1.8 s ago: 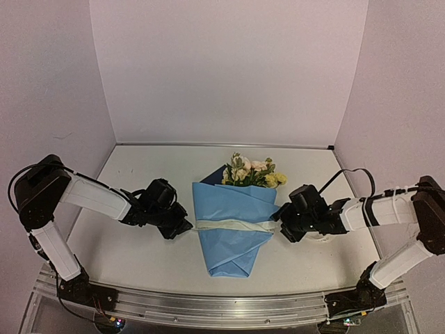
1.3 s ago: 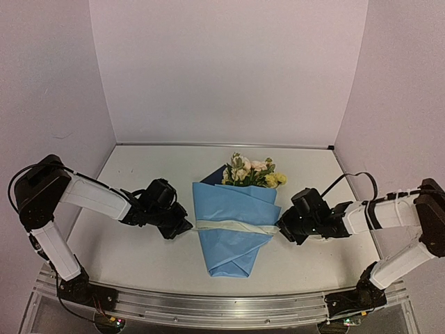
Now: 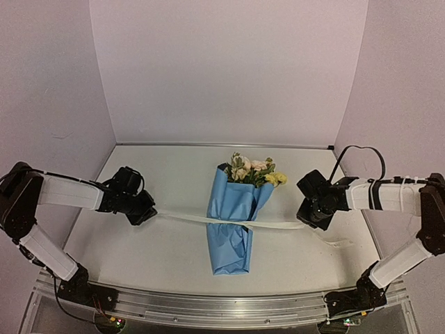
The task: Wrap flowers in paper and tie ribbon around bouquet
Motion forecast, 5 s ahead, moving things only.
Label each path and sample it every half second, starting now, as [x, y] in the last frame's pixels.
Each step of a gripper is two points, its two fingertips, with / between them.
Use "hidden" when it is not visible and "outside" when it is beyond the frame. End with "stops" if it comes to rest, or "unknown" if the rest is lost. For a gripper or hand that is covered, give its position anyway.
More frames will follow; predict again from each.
bouquet in blue paper: [238, 208] [232, 208] [234, 209] [235, 210] [236, 210] [235, 211] [240, 214] [244, 216] stops
cream printed ribbon: [250, 224] [254, 230] [256, 235] [252, 235] [248, 234] [248, 234] [249, 234] [251, 234] [254, 234] [258, 233] [263, 233]
left gripper: [157, 212]/[156, 214] [117, 219]/[115, 221] [118, 220]/[117, 223] [148, 204]/[147, 206] [177, 187]/[177, 190] [205, 210]/[203, 213] [230, 225]/[226, 228] [234, 234]/[230, 238] [227, 241]/[225, 244] [230, 234]/[228, 237] [242, 228]/[240, 231]
right gripper: [298, 217]/[300, 221] [321, 221]/[323, 225] [330, 228]/[332, 233] [307, 223]/[311, 228] [283, 217]/[289, 223] [252, 223]/[259, 227] [249, 222]/[256, 227] [257, 219]/[266, 224] [260, 216]/[270, 223] [262, 216]/[272, 223] [266, 218]/[276, 225]

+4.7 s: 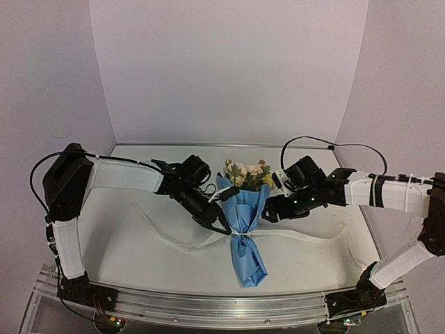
left gripper: [232, 232]/[229, 235] [248, 227]/[245, 229] [251, 222]/[249, 224] [252, 220]/[250, 223] [252, 218]/[248, 221] [248, 216]/[245, 219] [244, 215]/[241, 218] [238, 214]/[235, 217] [232, 213]/[229, 216] [233, 202]/[231, 205] [232, 196]/[230, 200]
right gripper: [262, 216]/[273, 223] [268, 219]/[277, 225] [256, 223]/[268, 232] [247, 226]/[257, 234] [251, 226]/[254, 230] [261, 226]/[264, 231] [269, 228]/[272, 233] [272, 231]/[276, 236] [275, 235]/[280, 239] [309, 228]/[318, 234] [333, 227]/[341, 233]

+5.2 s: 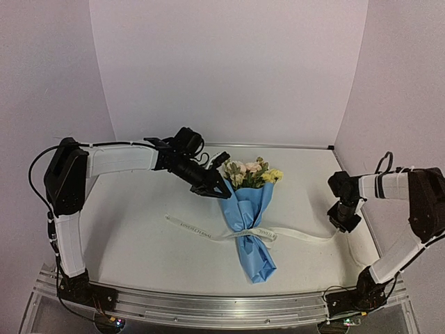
cream printed ribbon: [264, 233] [256, 229] [251, 229] [247, 230] [247, 230] [247, 230] [249, 229] [253, 227] [245, 227] [239, 227] [242, 224]
left gripper: [232, 195]/[229, 198] [224, 183]/[220, 187] [230, 173]/[227, 176] [235, 166]/[233, 171] [240, 170]/[238, 185] [248, 178]/[249, 194] [249, 180]/[252, 192] [243, 175]/[242, 177] [235, 192]/[234, 195] [229, 207]/[227, 211] [227, 219]/[224, 222]
right gripper: [338, 228]/[342, 232] [269, 168]/[273, 172] [260, 185]/[264, 188] [254, 197]/[257, 200] [255, 195]/[258, 198] [256, 190]/[259, 193] [261, 188]/[264, 191] [274, 190]/[278, 194] [274, 213]/[280, 218] [273, 232]/[281, 237] [269, 217]/[276, 222]

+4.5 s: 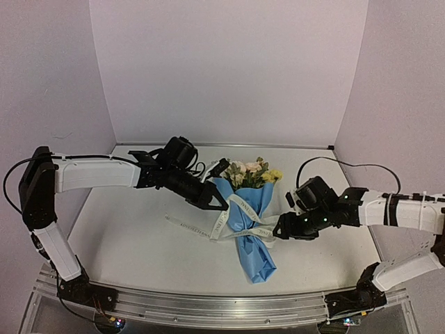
bouquet in blue paper: [248, 212] [254, 207] [261, 202] [267, 198] [258, 201] [252, 204] [245, 206] [241, 206] stops
cream printed ribbon: [239, 227] [242, 224] [245, 221] [248, 219] [246, 228] [236, 225] [233, 222] [237, 222] [240, 224] [241, 226] [242, 228]
left gripper: [229, 207]/[227, 210] [227, 218]/[225, 222] [225, 229]/[222, 233] [222, 241]/[220, 244] [244, 233]/[242, 236] [236, 214]/[234, 217] [235, 207]/[233, 211] [251, 215]/[249, 218] [255, 216]/[253, 220] [244, 210]/[240, 213] [233, 203]/[228, 207]
right gripper: [273, 233]/[282, 238] [270, 218]/[276, 223] [266, 203]/[270, 207] [262, 189]/[265, 192] [269, 210]/[272, 213] [267, 229]/[269, 234] [254, 228]/[257, 233] [249, 211]/[253, 215] [246, 202]/[250, 206] [243, 203]/[247, 208] [241, 205]/[244, 209]

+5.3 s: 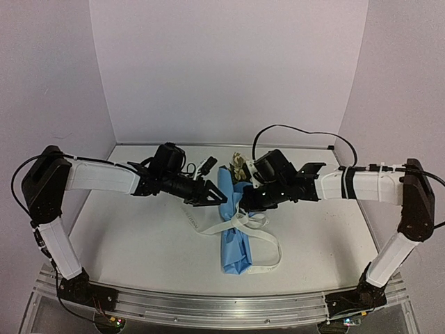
left gripper: [227, 200]/[221, 204] [235, 199]/[231, 203] [239, 202]/[236, 205] [239, 203]/[236, 206] [238, 208]/[236, 211] [239, 211]/[237, 213] [241, 212]/[239, 214] [243, 211]/[241, 213] [242, 210]/[241, 213] [240, 207]/[239, 210] [237, 200]/[235, 203]
right gripper: [239, 205]/[243, 209] [240, 202]/[244, 207] [239, 200]/[242, 205] [239, 200]/[242, 203] [233, 196]/[236, 199] [234, 197]/[237, 199] [236, 199]/[239, 201] [236, 199]/[241, 204] [233, 197]/[243, 207] [231, 200]/[241, 211] [230, 208]/[236, 215]

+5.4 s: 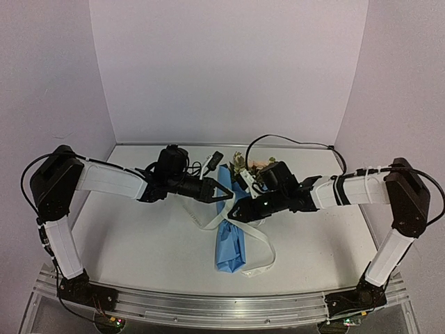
cream printed ribbon: [238, 225] [239, 225] [240, 225] [242, 226] [246, 231] stops
left gripper: [234, 195]/[232, 198] [229, 197]/[228, 200] [224, 200]/[223, 203] [218, 203]/[217, 206] [206, 212]/[205, 215] [199, 220]/[198, 223] [206, 208]/[204, 211] [229, 210]/[225, 214] [242, 212]/[237, 216] [241, 215]/[238, 218] [241, 216]/[238, 219]
right gripper: [228, 215]/[231, 219] [235, 219]/[238, 223] [242, 224]/[245, 228] [251, 230]/[254, 234] [262, 239]/[265, 242] [261, 237]/[264, 241] [258, 237]/[261, 240] [256, 238]/[259, 242] [254, 237]/[257, 241] [253, 235]/[256, 239] [252, 233]/[254, 237]

